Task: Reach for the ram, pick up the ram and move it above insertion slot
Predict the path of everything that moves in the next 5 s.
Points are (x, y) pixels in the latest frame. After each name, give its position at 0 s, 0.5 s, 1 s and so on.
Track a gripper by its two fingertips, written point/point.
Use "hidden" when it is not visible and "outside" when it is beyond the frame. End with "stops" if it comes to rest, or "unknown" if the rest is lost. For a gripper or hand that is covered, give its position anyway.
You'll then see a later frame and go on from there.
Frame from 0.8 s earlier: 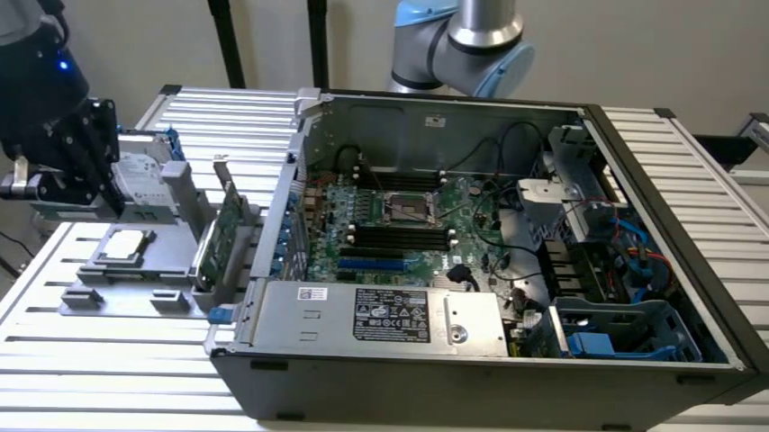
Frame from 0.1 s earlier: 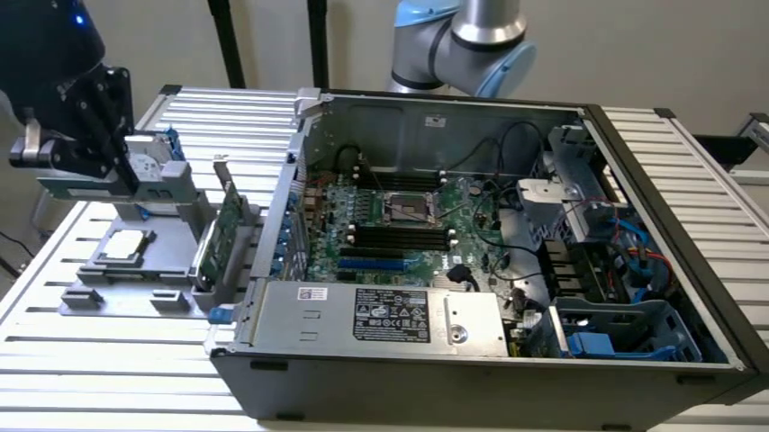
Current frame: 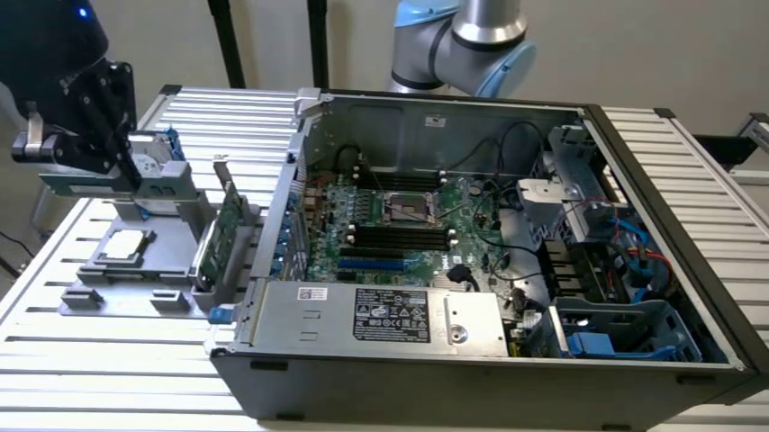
green RAM stick: (119, 187) (140, 173) (160, 168) (183, 165) (209, 164) (235, 163) (260, 161) (286, 160) (305, 154) (322, 149) (339, 144)
gripper: (137, 187)/(135, 190) (154, 172)/(153, 174) (178, 165)/(177, 167) (205, 164)/(204, 166) (231, 163)/(230, 165) (257, 162)/(257, 165) (283, 161)/(282, 164) (306, 159)/(305, 162) (325, 155)/(324, 157) (342, 150)/(342, 152) (357, 144)/(357, 146)

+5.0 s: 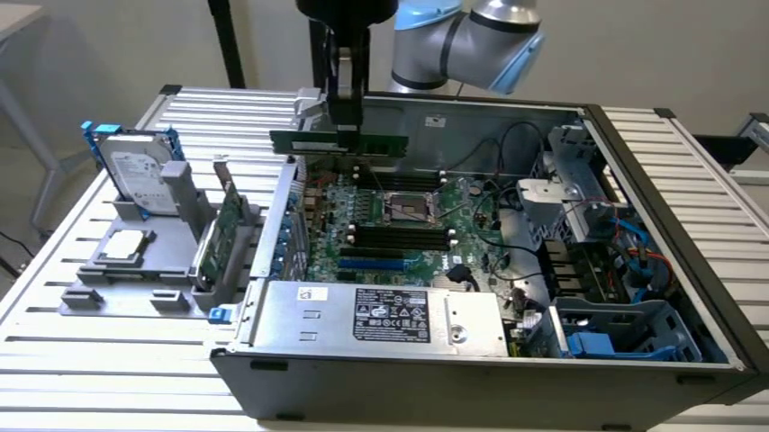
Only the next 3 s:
green RAM stick: (339, 144) (353, 136) (364, 129) (375, 121) (384, 121) (394, 121) (404, 121)
gripper: (357, 144)/(357, 146) (370, 137)/(370, 140) (381, 130)/(381, 132) (390, 122)/(390, 124) (399, 117)/(399, 119) (409, 119)/(409, 120) (417, 121)/(418, 123)

